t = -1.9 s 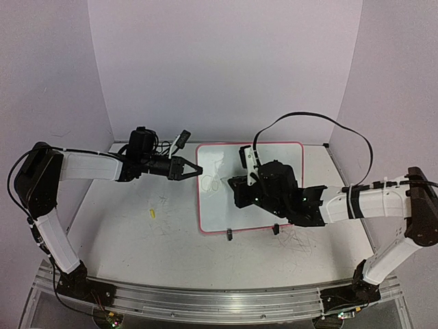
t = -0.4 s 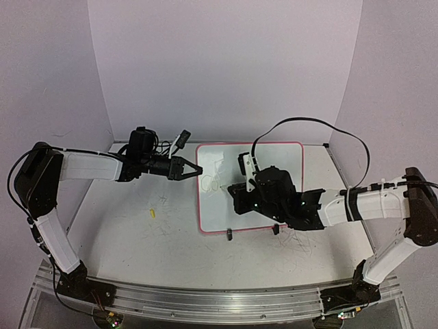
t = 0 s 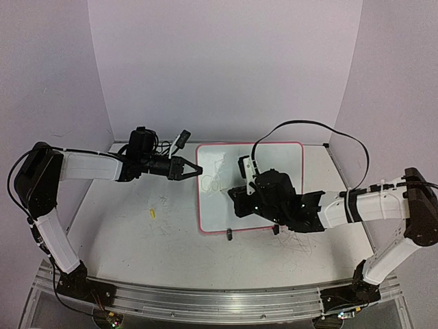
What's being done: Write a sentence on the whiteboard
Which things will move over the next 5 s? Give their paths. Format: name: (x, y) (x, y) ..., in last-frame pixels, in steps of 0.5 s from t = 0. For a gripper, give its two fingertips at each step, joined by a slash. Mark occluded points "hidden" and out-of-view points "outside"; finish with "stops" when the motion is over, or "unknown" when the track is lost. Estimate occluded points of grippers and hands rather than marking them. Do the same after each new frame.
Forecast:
yellow marker: (233, 191) (235, 189) (235, 182) (235, 183) (235, 189) (238, 189) (238, 184) (238, 182) (238, 182) (240, 185) (240, 189)
right gripper: (227, 193)/(228, 191) (230, 190)/(230, 188) (231, 183)/(231, 181) (231, 184)/(231, 182) (230, 189)/(231, 187) (233, 190)/(234, 188) (233, 185)/(233, 183) (233, 182)/(234, 180) (233, 182)/(234, 180) (235, 186)/(236, 183) (235, 191)/(236, 188)

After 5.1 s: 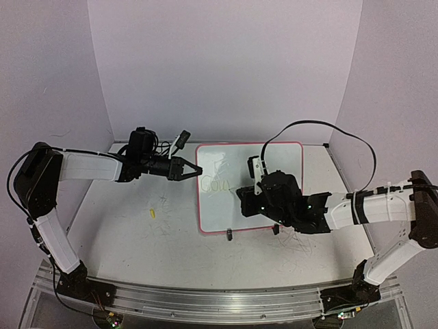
yellow marker: (240, 191) (240, 186) (241, 183) (247, 183) (248, 184) (244, 182) (245, 188) (248, 187) (249, 181) (249, 188) (252, 184)
right gripper: (235, 192)/(236, 190) (235, 187)/(236, 185) (236, 183)/(237, 181) (243, 184)/(243, 182) (243, 185)/(244, 183) (239, 184)/(240, 181) (240, 189)/(241, 187) (243, 188)/(244, 185) (244, 182)/(245, 180) (244, 190)/(245, 187) (247, 185)/(248, 183)

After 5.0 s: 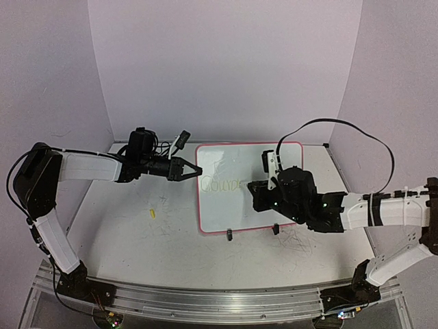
yellow marker: (252, 184) (255, 180) (255, 180) (256, 181) (255, 181) (252, 183) (252, 186) (255, 183) (256, 180) (253, 187) (250, 194)
right gripper: (247, 185)/(248, 183) (250, 181)/(250, 179) (250, 181)/(251, 179) (251, 182)/(251, 180) (250, 182)/(251, 180) (248, 184)/(248, 182) (247, 187)/(248, 185) (250, 184)/(250, 182) (251, 181)/(252, 179) (248, 188)/(249, 186) (245, 196)/(246, 194)

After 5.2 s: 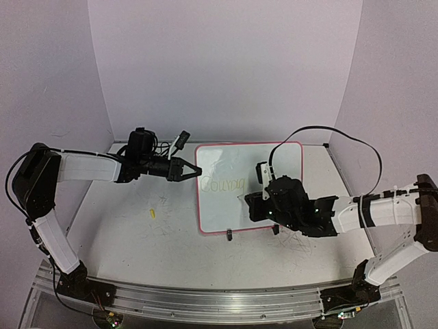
yellow marker: (249, 197) (252, 192) (256, 188) (258, 185) (260, 181) (260, 179) (259, 185) (267, 183) (276, 176) stops
left gripper: (201, 169)/(201, 173) (201, 170)/(201, 174) (201, 170)/(201, 174) (201, 170)/(201, 174) (201, 170)/(201, 174) (201, 170)/(201, 174) (201, 170)/(201, 174) (201, 170)/(201, 174) (201, 166)/(201, 171) (200, 158)/(200, 162) (199, 149)/(199, 153)
right gripper: (244, 198)/(245, 196) (248, 193)/(248, 191) (251, 189)/(251, 187) (254, 186)/(254, 184) (256, 182)/(256, 180) (255, 180)/(255, 178) (254, 186)/(255, 184) (262, 184)/(263, 182) (272, 177)/(273, 174) stops

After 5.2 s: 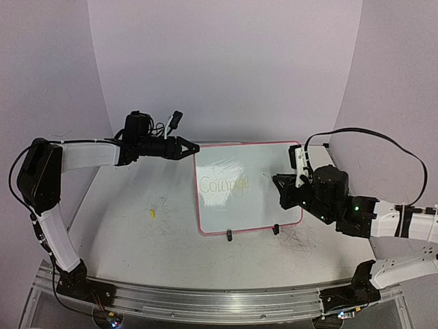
left gripper: (199, 146)/(199, 150) (200, 150)/(200, 155) (199, 151)/(199, 156) (199, 152)/(199, 157) (199, 152)/(199, 157) (201, 155)/(201, 160) (203, 157)/(203, 162) (204, 159)/(204, 163) stops

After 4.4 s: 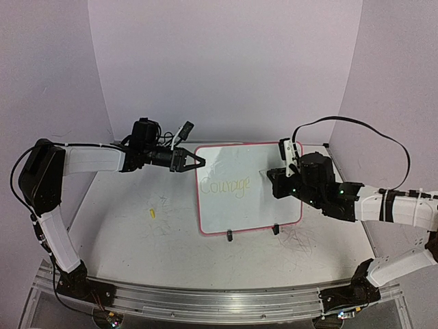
yellow marker: (271, 172) (271, 179) (272, 185) (272, 186) (270, 182) (274, 179) (278, 178) stops
right gripper: (266, 173)/(267, 171) (266, 180)/(267, 178) (268, 185)/(268, 183) (267, 186)/(267, 184) (265, 183)/(266, 181) (269, 180)/(270, 178) (273, 180)/(274, 177) stops

